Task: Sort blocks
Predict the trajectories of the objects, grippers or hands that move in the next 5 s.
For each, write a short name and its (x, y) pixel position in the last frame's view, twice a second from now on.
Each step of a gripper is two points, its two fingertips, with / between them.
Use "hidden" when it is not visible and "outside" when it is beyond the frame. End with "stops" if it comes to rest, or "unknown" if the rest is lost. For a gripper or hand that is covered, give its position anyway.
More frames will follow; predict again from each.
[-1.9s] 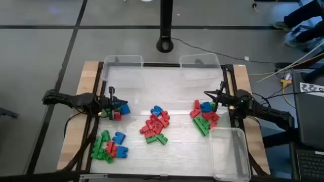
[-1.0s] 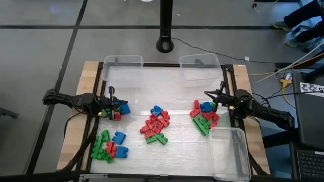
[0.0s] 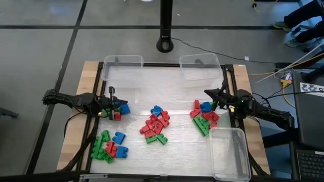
robot's left gripper: (128, 102)/(128, 102) (124, 97)/(124, 97) (122, 91)/(122, 92) stops
robot's right gripper: (204, 92)/(204, 91) (205, 91)/(205, 90) (204, 85)/(204, 84) (195, 86)/(194, 85) (192, 99)/(192, 94) (195, 108)/(197, 98) (196, 106)/(200, 97) (193, 107)/(198, 99) (193, 107)/(196, 97) (192, 106)/(193, 96) (194, 104)/(194, 100)

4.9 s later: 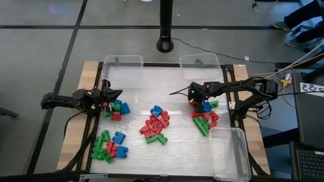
red block: (194, 102) (193, 99) (190, 82) (197, 66) (192, 78) stops
robot's right gripper: (194, 105)/(194, 99) (192, 102)/(192, 98) (191, 83)/(191, 78) (197, 66)/(198, 61) (197, 68)/(200, 58) (190, 87)/(190, 76) (194, 108)/(190, 98) (197, 116)/(195, 106) (197, 115)/(195, 105) (196, 114)/(194, 106) (195, 113)/(194, 108)

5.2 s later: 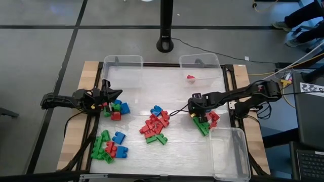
red block: (195, 113) hidden hidden hidden hidden (199, 74) hidden (199, 73) stops
red block: (214, 116) (214, 116) (214, 116) (214, 116) (214, 116) (214, 116) (214, 116) (214, 116) (214, 116) (215, 116) (222, 115)
robot's right gripper: (194, 113)/(193, 108) (190, 103)/(189, 98) (192, 81)/(192, 76) (198, 67)/(199, 62) (199, 69)/(200, 60) (199, 83)/(199, 75) (201, 106)/(200, 98) (208, 113)/(208, 105) (213, 116)/(215, 109) stops

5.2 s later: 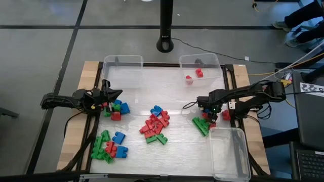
small green block: (205, 124) (205, 124) (204, 124) (204, 123) (204, 121) (204, 119) (204, 117) stops
robot's right gripper: (213, 117)/(215, 110) (208, 117)/(210, 110) (206, 121)/(209, 115) (205, 119)/(208, 113) (205, 118)/(209, 112) (208, 116)/(212, 109) (208, 116)/(211, 110) (206, 115)/(209, 108) (210, 115)/(213, 108) (211, 114)/(213, 107) (213, 116)/(215, 109)

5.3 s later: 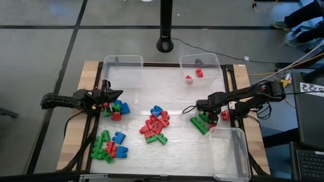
red block: hidden hidden hidden hidden hidden (199, 66) (197, 76) hidden hidden (195, 80) (195, 80)
robot's right gripper: (213, 118)/(215, 111) (213, 114)/(213, 111) (201, 110)/(201, 105) (198, 85)/(198, 80) (199, 68)/(200, 64) (200, 68)/(201, 64) (201, 69)/(203, 61) (188, 85)/(188, 76) (170, 109)/(167, 100) (165, 120)/(162, 112) (174, 115)/(171, 107)

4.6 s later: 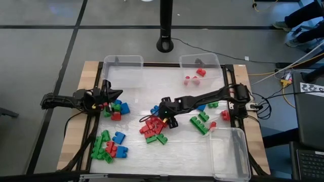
red block: hidden hidden (168, 114) (168, 113) hidden hidden hidden (190, 73) (189, 74) stops
robot's right gripper: (164, 120)/(162, 111) (174, 113)/(172, 105) (174, 116)/(173, 107) (174, 114)/(174, 109) (178, 106)/(178, 101) (187, 87)/(188, 82) (193, 70)/(195, 64) (186, 79)/(189, 69) (169, 109)/(168, 98) (164, 124)/(164, 113) (169, 122)/(168, 112)

